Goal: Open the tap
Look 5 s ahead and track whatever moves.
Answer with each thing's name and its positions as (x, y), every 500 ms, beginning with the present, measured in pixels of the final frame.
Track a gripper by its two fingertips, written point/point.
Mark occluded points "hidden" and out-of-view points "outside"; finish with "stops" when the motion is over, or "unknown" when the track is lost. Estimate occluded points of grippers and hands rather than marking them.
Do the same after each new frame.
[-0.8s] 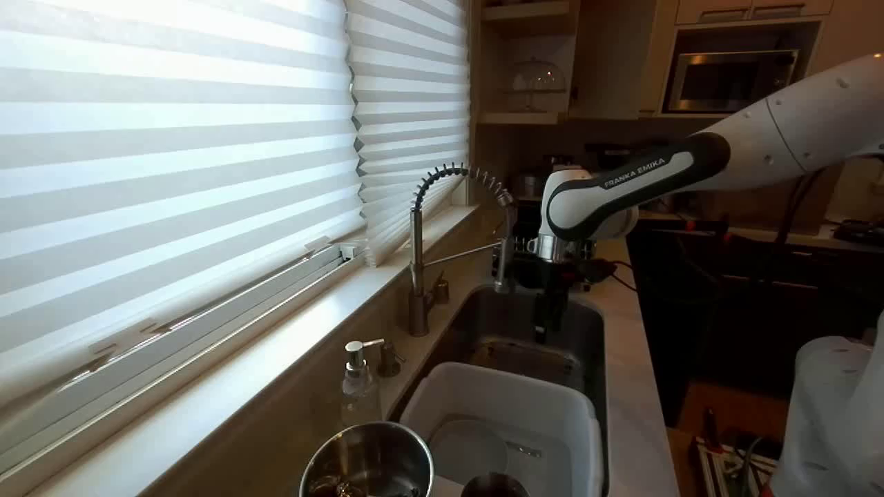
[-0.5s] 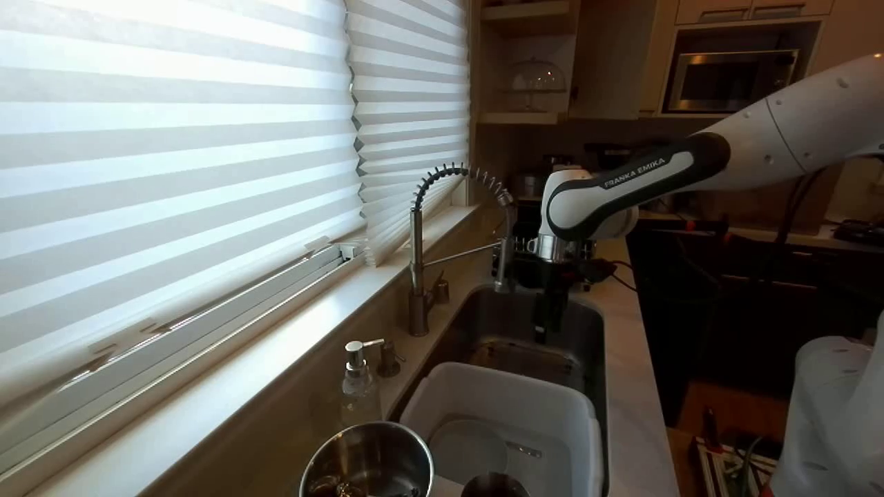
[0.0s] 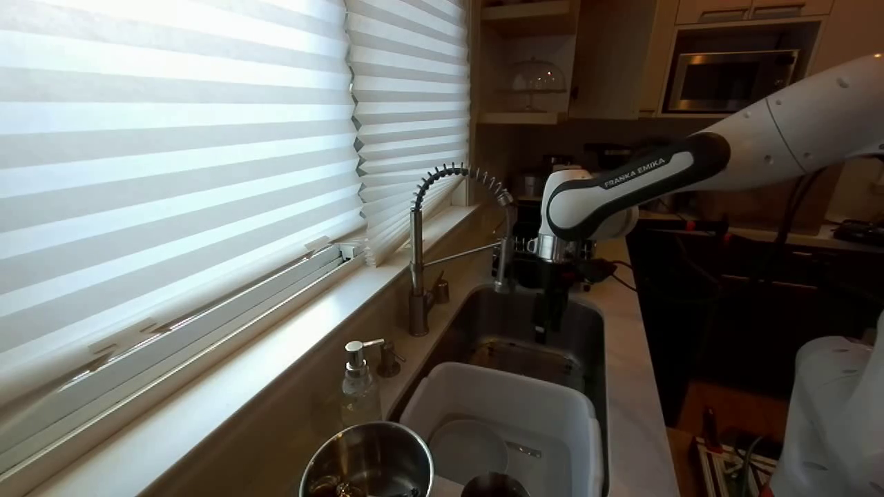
gripper: (554, 332)/(541, 344) (534, 320)/(524, 334) (556, 326)/(550, 343) (563, 289)/(558, 306) (555, 261)/(546, 275) (515, 260)/(508, 270) (493, 267)/(485, 274) (485, 264)/(478, 271) (469, 259)/(464, 266) (455, 266)/(449, 270) (447, 268)/(441, 273)

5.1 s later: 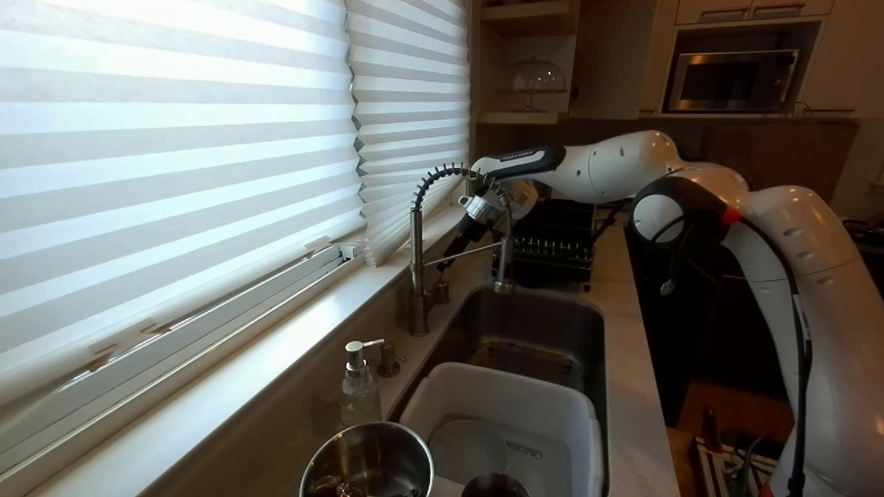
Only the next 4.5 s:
gripper: (445, 268)/(440, 272) (445, 266)/(439, 271) (444, 268)/(438, 272) (445, 270)/(439, 275) (445, 269)/(439, 274) (455, 266)/(449, 273) (480, 257)/(476, 261) (504, 245)/(505, 244) (531, 230)/(536, 230) (545, 228)/(551, 227)

